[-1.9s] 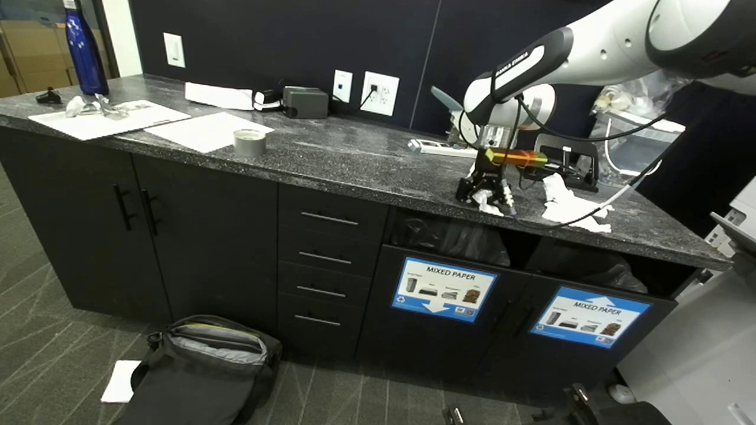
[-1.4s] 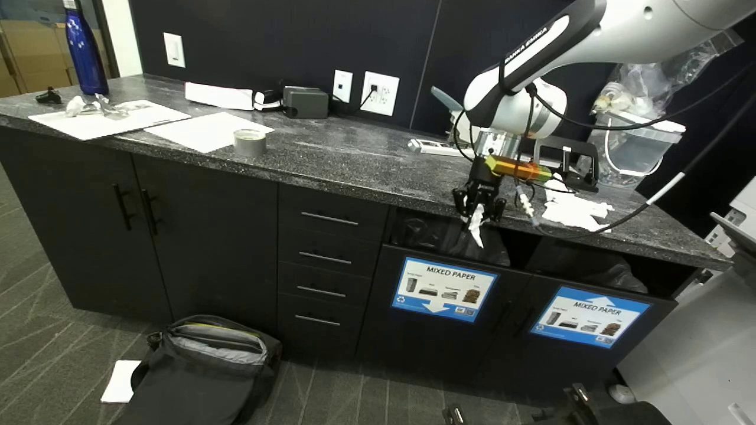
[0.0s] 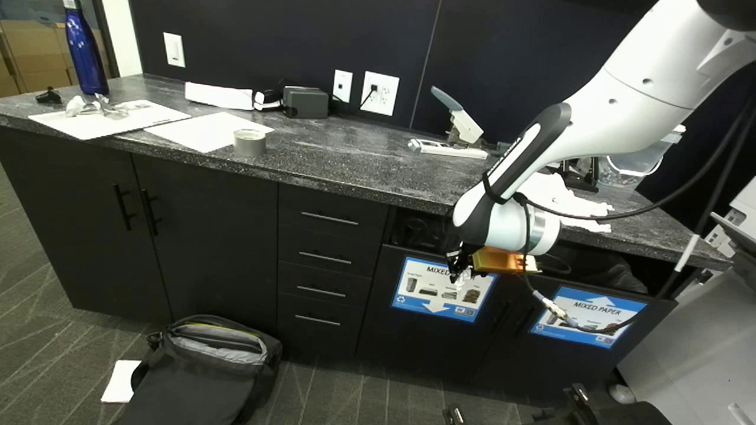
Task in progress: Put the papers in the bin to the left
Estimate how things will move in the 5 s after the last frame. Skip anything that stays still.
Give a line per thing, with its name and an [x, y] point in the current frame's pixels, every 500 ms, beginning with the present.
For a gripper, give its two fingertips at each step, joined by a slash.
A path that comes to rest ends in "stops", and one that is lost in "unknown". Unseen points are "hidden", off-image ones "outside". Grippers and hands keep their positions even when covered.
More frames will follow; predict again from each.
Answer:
small crumpled white paper: [461, 273] [455, 253] hidden hidden hidden hidden hidden hidden hidden hidden hidden
gripper: [458, 281]/[452, 280] [449, 254]/[444, 253] [447, 242]/[441, 242] [449, 243]/[443, 242] [460, 244]/[438, 241] [469, 245]/[441, 243] [483, 226]/[452, 223] [499, 183]/[465, 177] [550, 159]/[514, 155] [581, 178]/[544, 171] [599, 181]/[563, 172]

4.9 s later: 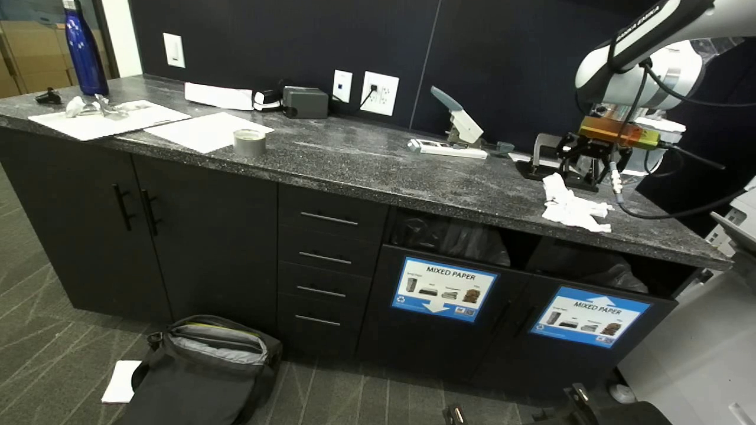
large crumpled white paper: [576, 212] [576, 212] [576, 212] [577, 213] [579, 214] [582, 214] [585, 217] [586, 228] [556, 260] [511, 280] [477, 273]
gripper: [598, 181]/[561, 171] [598, 194]/[563, 185] [599, 206]/[564, 197] [605, 211]/[570, 202] [605, 219]/[570, 210] [598, 222]/[573, 215] [593, 221]/[586, 219] [593, 232]/[586, 230] [569, 259]/[562, 257] [519, 285]/[513, 284] [477, 266]/[472, 265]

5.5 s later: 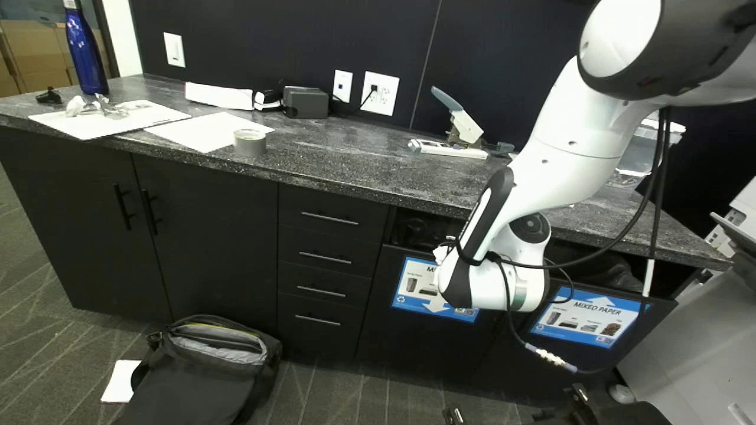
large crumpled white paper: [451, 256] [445, 241] [448, 234] [449, 234] hidden hidden hidden hidden hidden hidden hidden
gripper: [463, 262]/[457, 261] [456, 244]/[451, 243] [459, 238]/[454, 236] [461, 239]/[451, 235] [467, 244]/[442, 236] [476, 244]/[448, 237] [490, 246]/[459, 240] [560, 183]/[523, 177] [587, 168]/[549, 162] [587, 172]/[554, 158] [590, 186]/[559, 171]

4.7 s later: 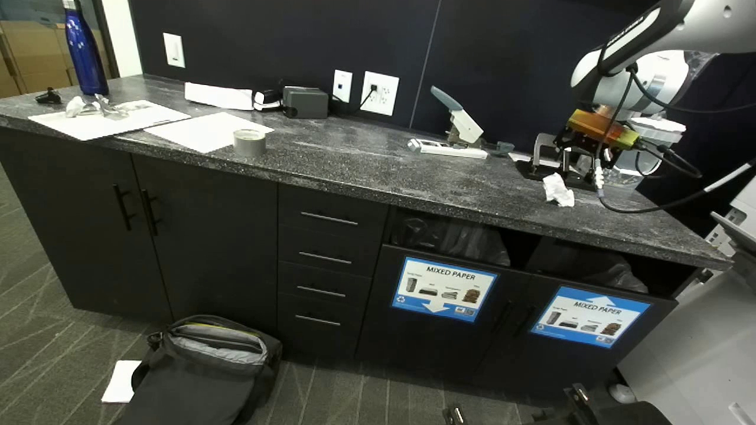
twisted white paper: [558, 190] [559, 191] [565, 194] [568, 194] [571, 195] [577, 197] [584, 198] [571, 200] [553, 201] [535, 199] [520, 201]
gripper: [590, 175]/[558, 160] [587, 189]/[557, 175] [584, 190]/[556, 176] [582, 190]/[554, 176] [585, 199]/[556, 185] [587, 203]/[566, 193] [581, 202]/[577, 200] [575, 208]/[569, 206] [553, 209]/[547, 207] [537, 210]/[531, 209] [522, 206]/[516, 206]

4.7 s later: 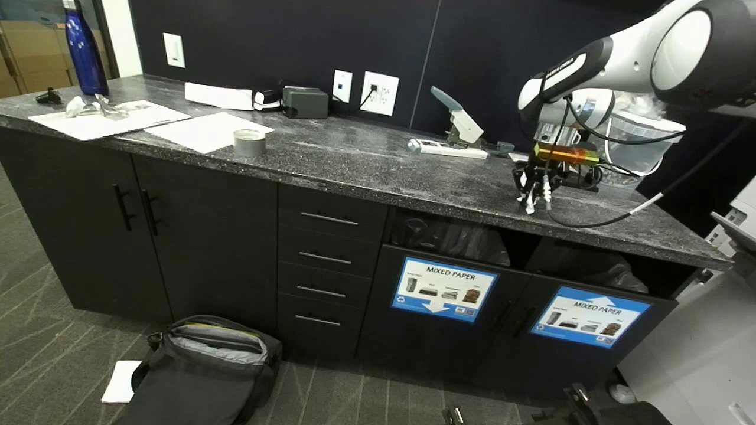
twisted white paper: [527, 198] [515, 204] [520, 228] [526, 276] [499, 273] [477, 267] [468, 258] [464, 251] hidden hidden hidden
gripper: [530, 206]/[525, 206] [519, 214]/[513, 213] [529, 239]/[522, 238] [539, 300]/[533, 299] [511, 312]/[505, 312] [475, 280]/[471, 279] [466, 269]/[461, 269] [465, 253]/[460, 252] [460, 249]/[456, 247] [458, 246]/[454, 245] [467, 248]/[450, 244]

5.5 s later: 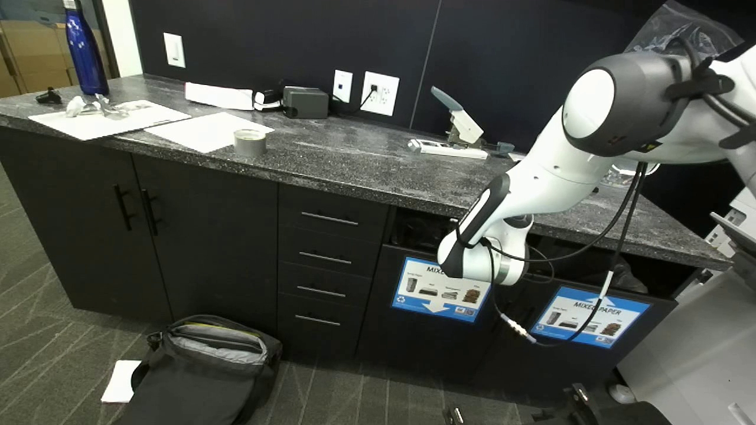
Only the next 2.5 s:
gripper: [472, 250]/[445, 243] [470, 256]/[442, 249] [485, 252]/[456, 246] [514, 254]/[480, 247] [563, 202]/[523, 194] [606, 180]/[560, 171]

